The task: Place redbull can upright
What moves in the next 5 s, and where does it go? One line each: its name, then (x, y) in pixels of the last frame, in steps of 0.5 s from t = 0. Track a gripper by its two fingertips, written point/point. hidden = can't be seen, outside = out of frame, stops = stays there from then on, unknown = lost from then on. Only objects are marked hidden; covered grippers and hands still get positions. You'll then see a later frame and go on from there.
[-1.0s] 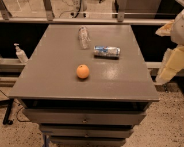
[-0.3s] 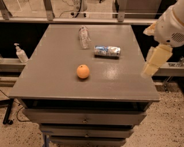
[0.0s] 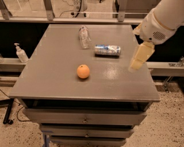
silver and blue Red Bull can: (108, 51) (107, 51) (107, 51) (107, 51) (107, 51) (107, 51) (108, 50) (110, 46) (115, 42) (120, 37) (120, 36)
robot gripper with yellow fingers: (131, 70)/(133, 32) (118, 63)/(122, 30) (108, 61)/(113, 31) (101, 60)/(106, 35) (100, 59)/(103, 39) (98, 58)/(100, 44) (97, 55)/(99, 44) (99, 49)/(101, 40) (104, 42)/(107, 33) (112, 34)/(114, 26) (115, 31)/(118, 23)

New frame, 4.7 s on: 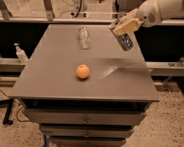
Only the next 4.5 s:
silver and blue Red Bull can: (121, 36) (120, 36) (118, 42) (116, 49) (117, 52) (117, 54) (118, 53) stops
robot gripper with yellow fingers: (114, 32)/(117, 23) (116, 31)/(119, 23) (115, 37)/(118, 29) (114, 44)/(117, 36) (115, 48)/(118, 40) (116, 50)/(120, 42) (117, 51)/(121, 43) (119, 53)/(124, 43) (124, 60)/(131, 42) (130, 65)/(139, 42)

